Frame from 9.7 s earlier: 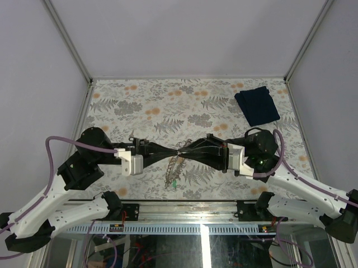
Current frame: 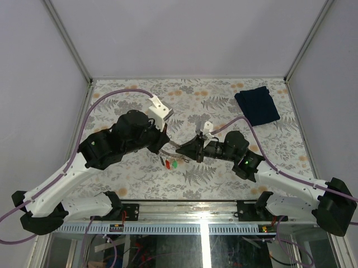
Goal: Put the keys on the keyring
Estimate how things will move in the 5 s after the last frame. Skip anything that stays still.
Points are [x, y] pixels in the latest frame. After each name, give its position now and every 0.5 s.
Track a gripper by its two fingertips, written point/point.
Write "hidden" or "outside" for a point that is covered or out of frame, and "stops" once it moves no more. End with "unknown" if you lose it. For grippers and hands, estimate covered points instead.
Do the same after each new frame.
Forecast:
large metal keyring with tagged keys: [171, 152] [171, 153] [171, 153] [172, 154] [172, 155] [172, 156] [173, 157] [173, 157] stops
robot's left gripper: [169, 138]/[169, 138] [171, 132]/[171, 132] [170, 135]/[171, 135] [169, 145]/[169, 145] [164, 155]/[164, 155] [166, 156]/[166, 156] [166, 157]/[166, 157] [166, 151]/[167, 156] [165, 145]/[167, 152] [174, 144]/[175, 149] [177, 147]/[178, 152]
robot's right gripper: [176, 149]/[176, 149] [176, 144]/[176, 144] [178, 144]/[178, 144] [180, 152]/[182, 144] [178, 161]/[177, 153] [172, 159]/[171, 151] [168, 158]/[167, 151] [166, 155]/[166, 155] [172, 144]/[172, 144] [175, 146]/[175, 146] [177, 146]/[177, 146]

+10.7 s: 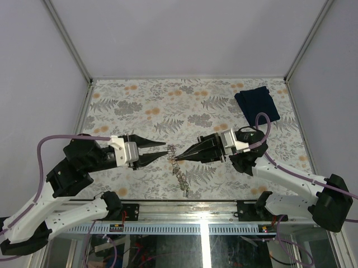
robot's left gripper: [168, 145]/[170, 152] [162, 136]/[166, 149] [164, 121]/[172, 130] [173, 131]/[180, 139] [176, 141]/[180, 147] [174, 144]/[175, 146] [169, 143]/[170, 145] [162, 132]/[170, 141] [174, 133]/[181, 140] [176, 138]/[181, 144] [174, 144]/[178, 147]

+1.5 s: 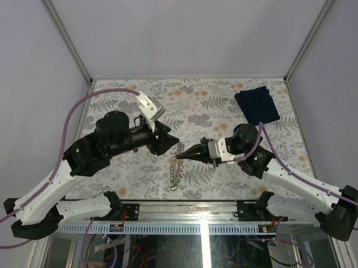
robot's left gripper: [172, 130]/[180, 139] [176, 141]/[180, 147] [174, 144]/[175, 146] [169, 143]/[170, 145] [162, 133]/[170, 141] [174, 133]/[181, 139] [176, 138]/[181, 144] [174, 143]/[178, 148] [172, 145]/[173, 146] [164, 147]/[169, 156] [169, 149]/[172, 161]

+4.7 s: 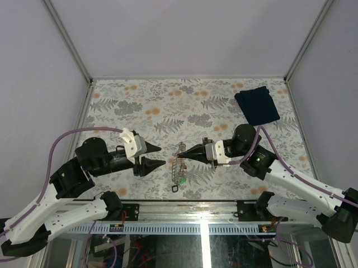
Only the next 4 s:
large metal keyring with tagged keys: [179, 165] [179, 164] [178, 162] [178, 161] [177, 160] [177, 159] [176, 158] stops
robot's left gripper: [164, 151]/[167, 162] [170, 150]/[172, 161] [170, 149]/[173, 158] [172, 145]/[174, 153] [176, 147]/[177, 153] [177, 148]/[177, 150] [178, 147]/[178, 149] [179, 146]/[179, 147] [177, 139]/[177, 140]

